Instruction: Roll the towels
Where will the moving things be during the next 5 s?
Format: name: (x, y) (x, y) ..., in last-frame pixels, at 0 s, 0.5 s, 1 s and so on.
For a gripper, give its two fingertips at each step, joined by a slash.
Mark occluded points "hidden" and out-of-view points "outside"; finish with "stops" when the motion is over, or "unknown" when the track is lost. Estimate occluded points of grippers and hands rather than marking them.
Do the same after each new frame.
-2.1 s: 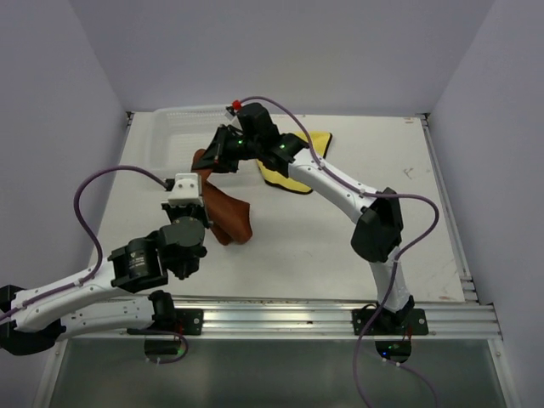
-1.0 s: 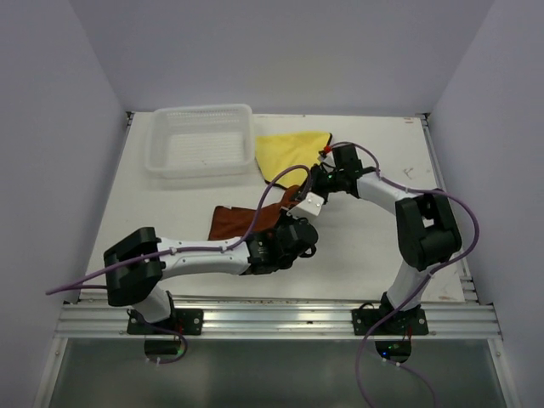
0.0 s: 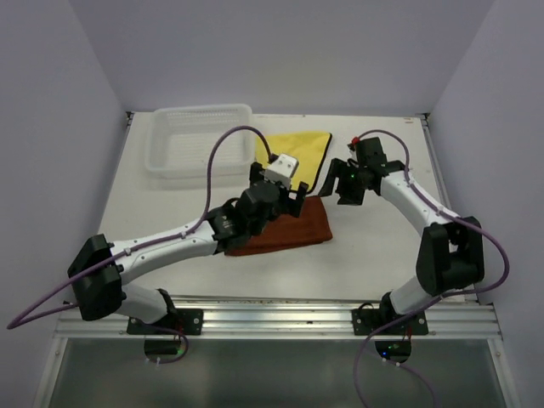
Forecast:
brown towel: (279, 227) (278, 227) (278, 228) (282, 229) (283, 230) (286, 230) (288, 230) (292, 228) (296, 224) (299, 222) (300, 222)
robot's left gripper: (274, 179)/(304, 193) (292, 167)/(319, 179) (303, 193)/(324, 203) (320, 200)/(331, 205) (320, 204)/(333, 210) (319, 206)/(331, 211) (325, 207)/(325, 207) (328, 208)/(328, 208) (337, 199)/(337, 199) (345, 194)/(345, 194) (341, 197)/(341, 197)
robot's right gripper: (319, 195)/(337, 202) (325, 228)/(335, 235) (324, 234)/(324, 234) (331, 236)/(331, 236) (332, 236)/(332, 236) (333, 237)/(333, 237) (332, 239)/(333, 239) (339, 240)/(340, 240) (345, 235)/(346, 235) (350, 232)/(350, 232) (352, 230)/(352, 230)

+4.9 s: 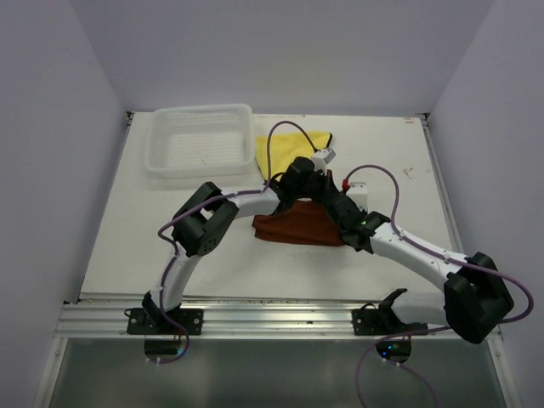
brown towel: (300, 222) (299, 221) (298, 219) (298, 219) (298, 220) (300, 221) (303, 222) (304, 223) (310, 224) (314, 224) (308, 224)
robot's left gripper: (342, 197)/(342, 197) (339, 195)/(343, 196) (317, 176)/(335, 181) (318, 186)/(335, 190) (321, 198)/(336, 204) (333, 196)/(347, 203) (334, 197)/(348, 204) (341, 199)/(349, 203) (321, 171)/(342, 180) (303, 201)/(306, 202) (275, 213)/(275, 213)
robot's right gripper: (353, 231)/(353, 231) (347, 232)/(347, 232) (345, 230)/(345, 230) (342, 228)/(342, 228) (337, 229)/(337, 229) (339, 237)/(339, 237) (342, 240)/(343, 240) (345, 238)/(345, 238) (365, 232)/(365, 233) (367, 230)/(378, 242) (359, 216)/(369, 225)

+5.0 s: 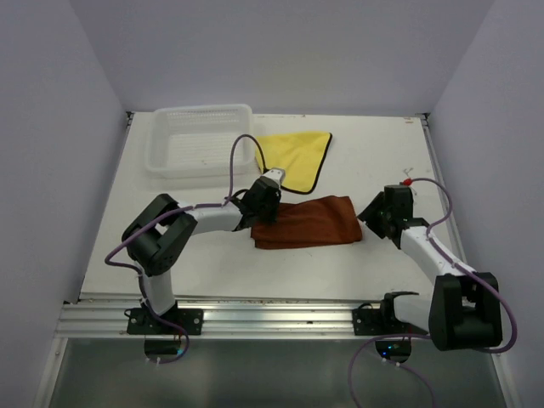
brown towel: (308, 224) (292, 227) (286, 228) (286, 228) (286, 228) (286, 228) (286, 228) (285, 228) (284, 228) (284, 229) (280, 231)
robot's left gripper: (275, 213)/(275, 213) (253, 222)/(253, 222) (251, 210)/(254, 210) (284, 192)/(286, 193) (306, 205)/(308, 206) (309, 213)/(310, 214) (309, 213)/(310, 213) (308, 211)/(309, 212) (307, 211)/(307, 211) (307, 211)/(307, 211) (300, 208)/(300, 209)
robot's right gripper: (359, 216)/(369, 225) (342, 209)/(353, 215) (329, 207)/(339, 213) (318, 198)/(325, 201) (325, 201)/(325, 201) (325, 194)/(328, 194) (316, 197)/(323, 199) (320, 200)/(320, 200) (316, 193)/(316, 193) (310, 201)/(310, 201) (309, 207)/(309, 207)

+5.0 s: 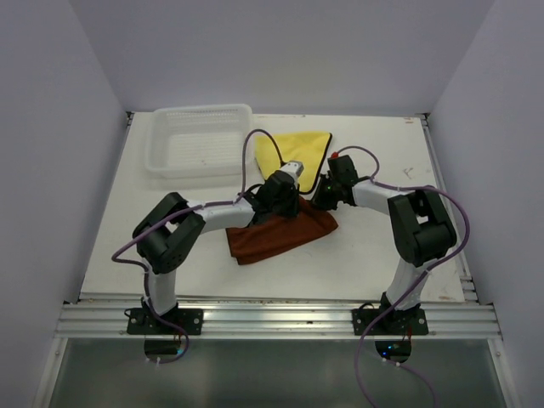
brown towel: (280, 231) (280, 231) (283, 227) (283, 226) (283, 226) (279, 227) (275, 229) (272, 230) (268, 231) stops
robot's left gripper: (300, 208)/(300, 208) (303, 199)/(305, 199) (304, 206)/(304, 206) (304, 205)/(304, 205) (304, 206)/(304, 206) (303, 204)/(304, 205) (301, 212)/(302, 212) (299, 214)/(300, 214) (285, 205)/(285, 205) (291, 194)/(291, 194) (299, 209)/(299, 209)
robot's right gripper: (309, 207)/(309, 207) (310, 206)/(310, 206) (314, 197)/(324, 201) (329, 217)/(343, 223) (334, 218)/(334, 218) (329, 214)/(329, 214) (319, 224)/(319, 224) (309, 225)/(309, 225) (303, 226)/(303, 226) stops

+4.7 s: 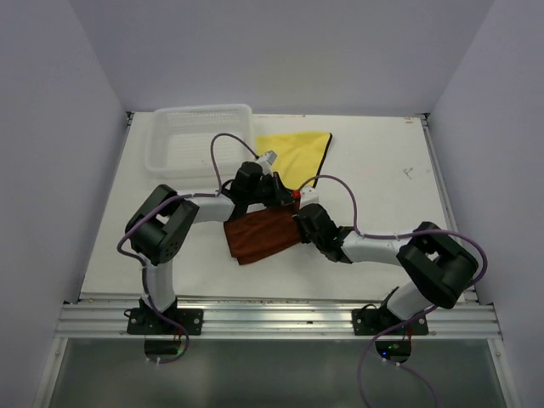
robot's left gripper: (296, 200)/(296, 200) (297, 210)/(297, 210) (295, 208)/(295, 208) (294, 208)/(294, 208) (293, 209)/(293, 209) (290, 209)/(290, 209) (287, 193)/(287, 193) (289, 193)/(289, 193) (282, 202)/(282, 202) (280, 205)/(280, 205) (282, 200)/(282, 200)
robot's right gripper: (301, 226)/(301, 226) (301, 227)/(301, 227) (304, 218)/(313, 217) (309, 211)/(320, 213) (304, 215)/(311, 217) (306, 218)/(306, 218) (308, 217)/(308, 217) (309, 215)/(309, 215) (311, 218)/(311, 218) (295, 223)/(295, 223) (292, 225)/(292, 225)

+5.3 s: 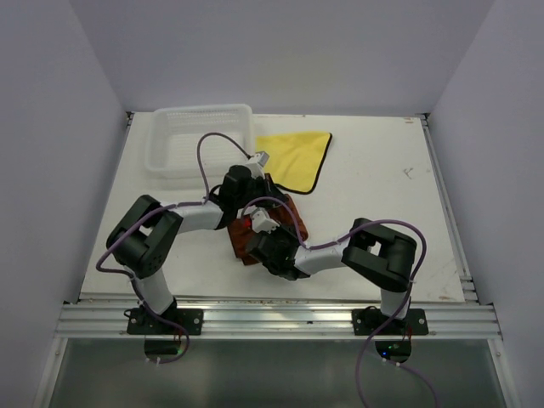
robot's left gripper: (288, 199)/(288, 199) (289, 212)/(289, 212) (288, 212)/(288, 212) (285, 212)/(285, 212) (284, 213)/(284, 213) (282, 213)/(282, 213) (279, 214)/(279, 214) (274, 216)/(274, 216) (274, 212)/(275, 212) (276, 210)/(276, 210) (284, 207)/(284, 207)
robot's right gripper: (290, 225)/(290, 225) (290, 225)/(290, 225) (285, 225)/(294, 220) (303, 213)/(316, 212) (295, 223)/(310, 226) (292, 228)/(298, 229) (298, 228)/(299, 228) (306, 225)/(308, 224) (301, 231)/(302, 230) (285, 238)/(286, 237) (282, 239)/(284, 238)

